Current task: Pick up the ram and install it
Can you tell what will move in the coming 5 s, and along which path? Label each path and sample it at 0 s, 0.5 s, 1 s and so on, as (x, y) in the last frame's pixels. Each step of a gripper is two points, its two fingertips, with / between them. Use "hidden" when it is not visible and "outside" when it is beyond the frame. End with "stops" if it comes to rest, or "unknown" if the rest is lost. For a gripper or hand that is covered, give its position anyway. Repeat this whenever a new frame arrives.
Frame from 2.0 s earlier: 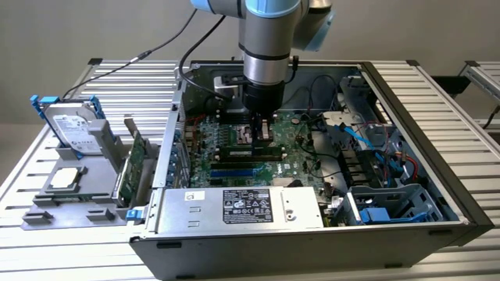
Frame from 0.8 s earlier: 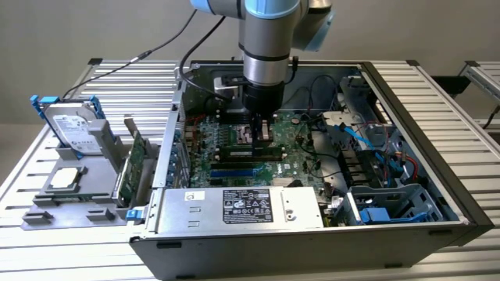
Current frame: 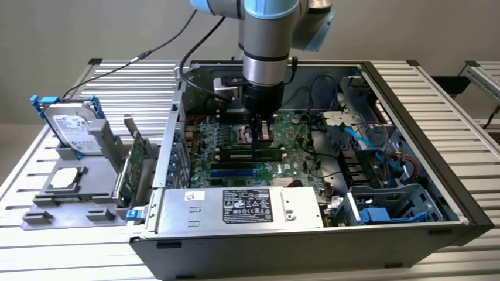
gripper: (256, 152)/(257, 156) (255, 149)/(257, 158) (254, 145)/(257, 156) (254, 141)/(257, 152) (254, 141)/(257, 151) (255, 144)/(256, 147) stops

